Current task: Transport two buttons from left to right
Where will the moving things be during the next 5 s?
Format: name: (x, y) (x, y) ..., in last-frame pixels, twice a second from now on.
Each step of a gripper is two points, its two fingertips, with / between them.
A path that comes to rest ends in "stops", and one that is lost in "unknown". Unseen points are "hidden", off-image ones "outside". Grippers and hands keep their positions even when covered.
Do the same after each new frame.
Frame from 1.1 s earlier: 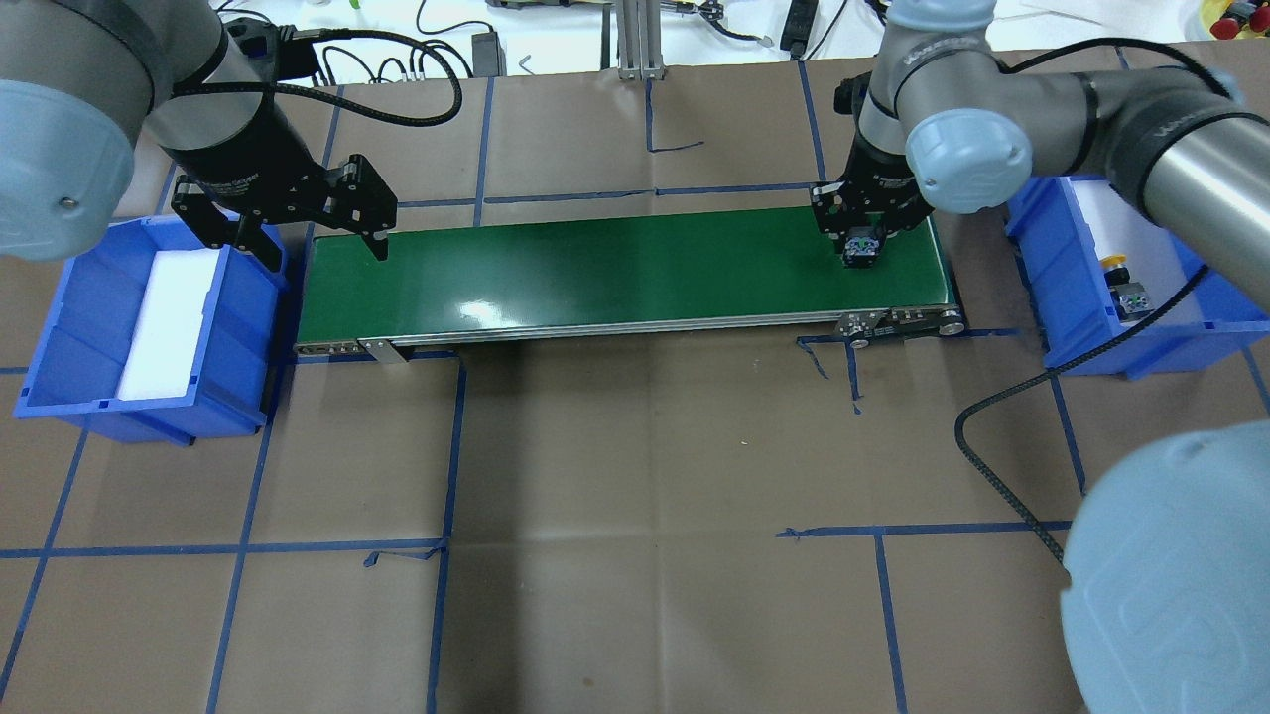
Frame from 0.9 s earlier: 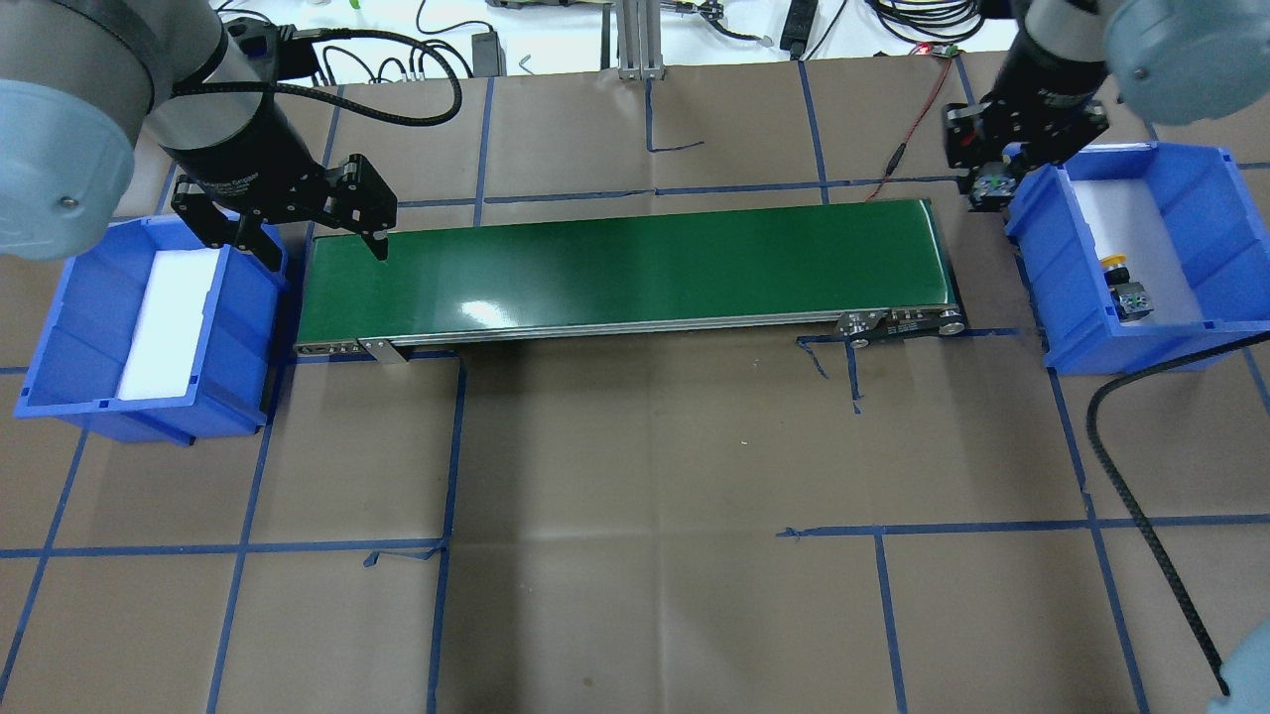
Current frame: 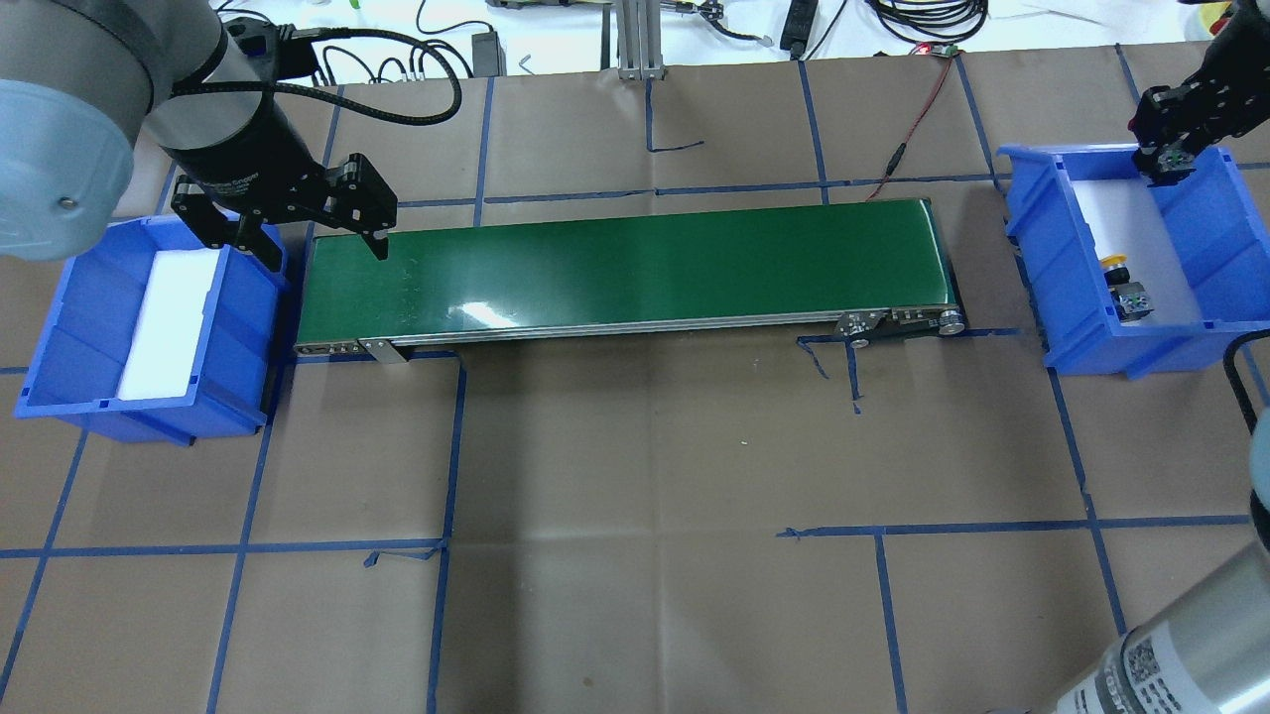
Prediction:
red-capped push button: (1169, 163) (1140, 185) (1113, 210) (1105, 220) (1101, 218) (1097, 217) (1095, 216) (1095, 216) (1095, 216) hidden (1095, 216)
robot's right gripper: (1143, 162)/(1178, 159) (1116, 188)/(1148, 186) (1093, 215)/(1123, 214) (1084, 225)/(1115, 224) (1073, 211)/(1140, 210) (1120, 152)/(1199, 147) (1119, 106)/(1213, 107) (909, 102)/(1006, 99) (797, 185)/(898, 181) (849, 279)/(958, 271) (863, 276)/(972, 270)

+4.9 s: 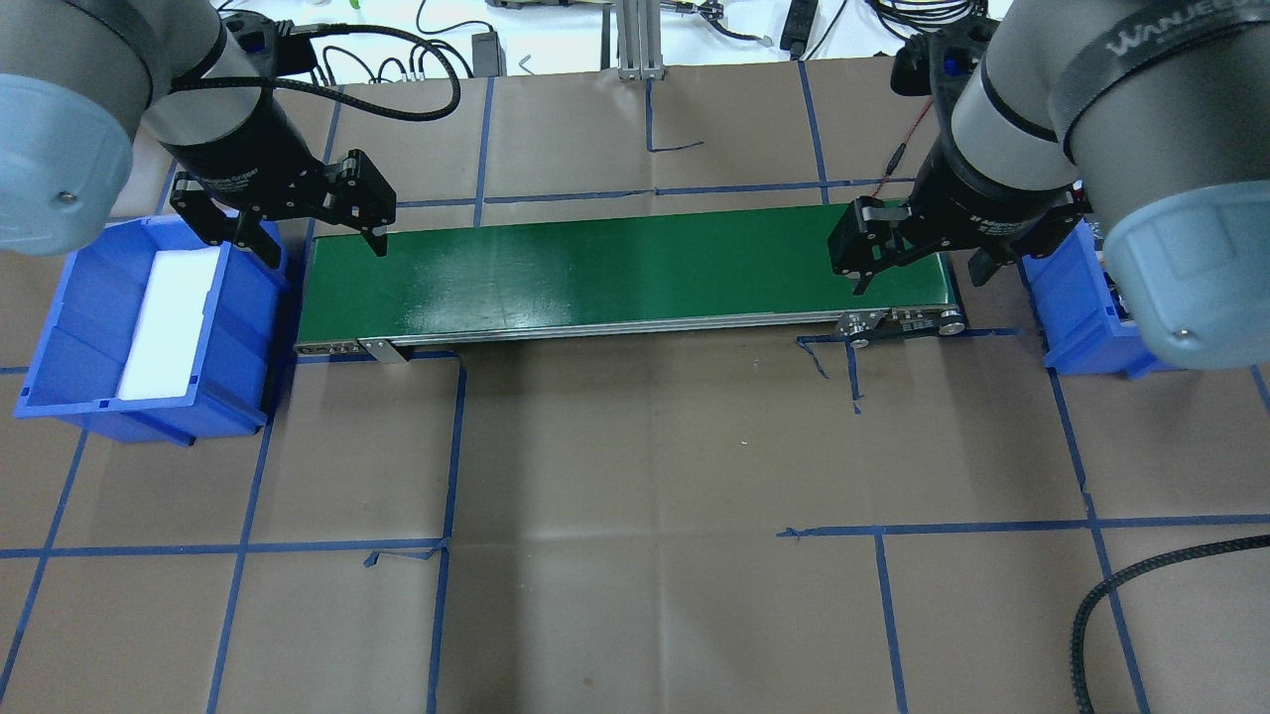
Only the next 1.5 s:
robot's right gripper: (863, 278)/(972, 272) (860, 260)/(970, 254) stops

